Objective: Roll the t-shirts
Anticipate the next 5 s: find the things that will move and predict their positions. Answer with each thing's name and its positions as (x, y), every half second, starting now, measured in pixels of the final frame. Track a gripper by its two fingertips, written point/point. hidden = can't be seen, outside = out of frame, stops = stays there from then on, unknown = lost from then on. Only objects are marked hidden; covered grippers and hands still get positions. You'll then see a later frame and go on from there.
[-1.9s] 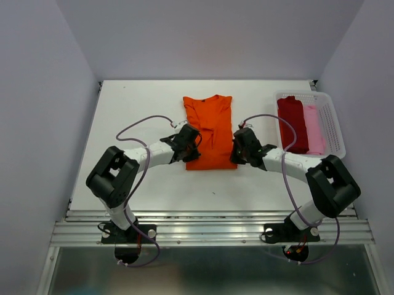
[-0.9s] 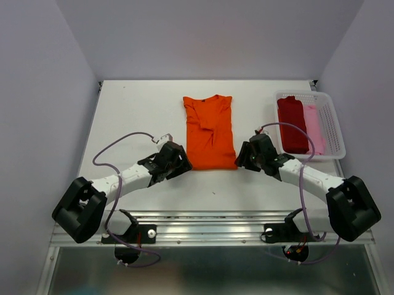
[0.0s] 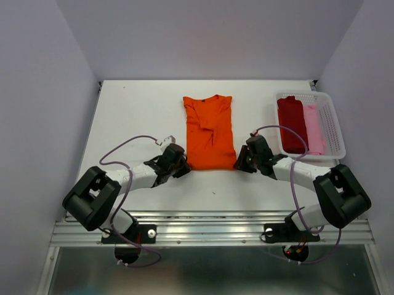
orange t-shirt: (210, 133) (211, 135) (211, 144) (211, 143) (210, 142) (210, 143) (210, 147) (210, 146) (210, 144) stops
robot's left gripper: (189, 169)/(191, 168) (189, 171)/(189, 171) (189, 178)/(189, 178) (187, 172)/(187, 172) (186, 168)/(186, 168) (184, 176)/(184, 176) (186, 183)/(186, 183) (187, 174)/(187, 174) (185, 163)/(185, 163) (184, 158)/(184, 158) (176, 157)/(186, 150)
robot's right gripper: (234, 166)/(237, 167) (236, 169)/(236, 169) (239, 176)/(239, 176) (240, 172)/(240, 172) (239, 168)/(239, 168) (239, 174)/(239, 174) (240, 179)/(240, 179) (241, 174)/(241, 174) (240, 167)/(240, 167) (237, 159)/(238, 159) (232, 148)/(243, 150)

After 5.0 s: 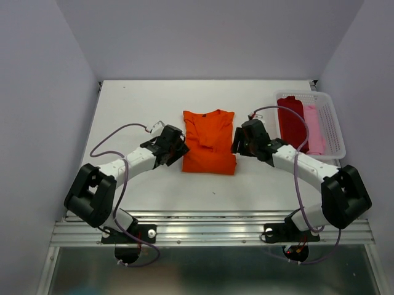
orange t-shirt: (209, 143) (209, 143) (209, 143) (209, 143) (209, 143) (209, 143) (209, 143) (209, 143) (208, 143) (208, 143) (205, 152)
robot's left gripper: (176, 157)/(186, 150) (192, 148)/(192, 148) (189, 154)/(189, 154) (188, 156)/(188, 156) (188, 153)/(188, 153) (185, 158)/(185, 158) (176, 165)/(185, 160) (182, 171)/(188, 168) (187, 170)/(187, 170) (186, 168)/(186, 168) (184, 179)/(184, 179)
robot's right gripper: (232, 148)/(243, 150) (235, 155)/(235, 155) (231, 162)/(231, 162) (231, 154)/(231, 154) (225, 156)/(225, 156) (223, 158)/(223, 158) (229, 161)/(237, 162) (228, 170)/(236, 171) (230, 171)/(232, 172) (230, 169)/(230, 169) (231, 176)/(231, 176)

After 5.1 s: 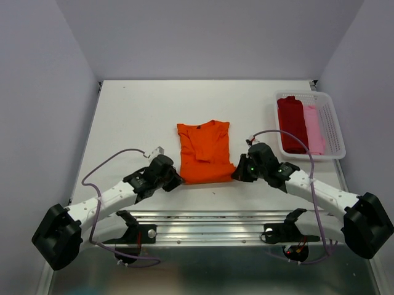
orange t-shirt: (205, 154) (204, 154) (204, 156) (203, 158) (203, 159) (203, 159) (203, 158) (199, 160) (194, 162) (194, 161) (195, 159)
robot's left gripper: (184, 180)/(184, 180) (183, 176)/(183, 176) (177, 189)/(184, 185) (164, 175)/(175, 166) (129, 157)/(141, 147) (126, 158)/(138, 149) stops
robot's right gripper: (232, 176)/(232, 176) (231, 175)/(231, 175) (225, 182)/(236, 182) (221, 172)/(233, 169) (201, 192)/(209, 178) (198, 194)/(203, 181) (199, 185)/(199, 185) (189, 186)/(189, 186) (177, 183)/(177, 183) (181, 178)/(181, 178) (183, 172)/(183, 172)

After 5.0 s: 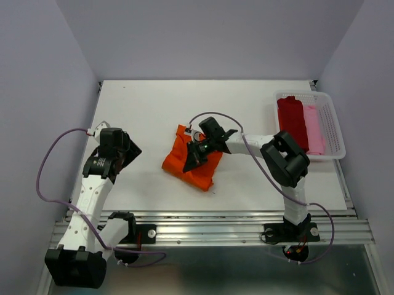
robot's left gripper: (126, 159)/(137, 150) (128, 159)/(138, 149) (129, 159)/(140, 149) (129, 159)/(139, 150) (130, 158)/(139, 150) (158, 160)/(158, 160) (165, 168)/(165, 168) (162, 159)/(162, 159) (161, 162)/(161, 162) (161, 166)/(161, 166) (166, 165)/(166, 165)
robot's right gripper: (183, 172)/(183, 172) (184, 165)/(184, 165) (187, 164)/(187, 164) (184, 168)/(184, 168) (175, 181)/(182, 177) (192, 174)/(192, 174) (200, 178)/(200, 178) (203, 174)/(203, 174) (205, 181)/(205, 181) (216, 140)/(216, 140) (223, 151)/(223, 151)

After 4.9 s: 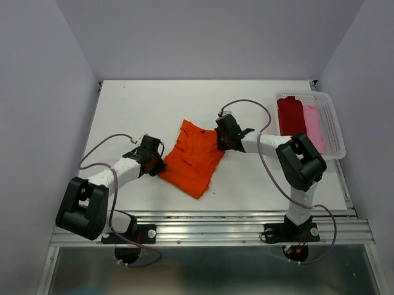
orange t-shirt: (193, 159) (200, 160) (202, 160) (202, 160) (201, 160) (199, 160) (191, 164) (187, 166) (190, 165) (193, 165) (194, 165)
robot's left gripper: (164, 169)/(164, 169) (166, 158)/(166, 158) (130, 136)/(130, 136) (113, 144)/(113, 143) (114, 145)/(115, 144) (115, 146)/(116, 145) (116, 147)/(116, 146) (115, 147)/(116, 146) (115, 147)/(116, 146) (117, 146)/(117, 146) (148, 155)/(148, 155)
robot's right gripper: (220, 146)/(220, 146) (233, 159)/(233, 159) (187, 156)/(200, 150) (170, 174)/(183, 164) (171, 180)/(182, 170) (176, 175)/(176, 175) (167, 181)/(167, 181) (166, 179)/(166, 179) (172, 177)/(172, 177) (175, 174)/(175, 174) (177, 175)/(177, 175)

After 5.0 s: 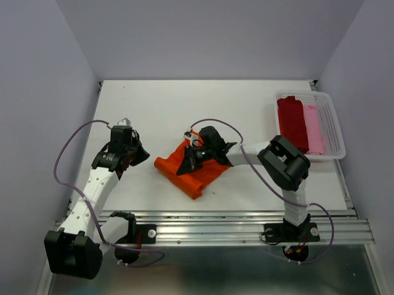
robot's left gripper: (148, 155)/(148, 155) (159, 163)/(159, 163) (153, 161)/(153, 161) (151, 161)/(151, 161) (156, 163)/(156, 163) (158, 164)/(158, 164) (160, 167)/(160, 167) (161, 169)/(161, 169) (162, 174)/(162, 174) (167, 168)/(167, 168) (170, 166)/(170, 166)
robot's right gripper: (177, 175)/(177, 175) (177, 174)/(177, 174) (176, 175)/(176, 175) (170, 176)/(170, 176) (169, 176)/(169, 176) (171, 179)/(171, 179) (172, 180)/(172, 180) (173, 179)/(173, 179) (173, 179)/(173, 179) (172, 177)/(175, 178) (173, 172)/(181, 173)

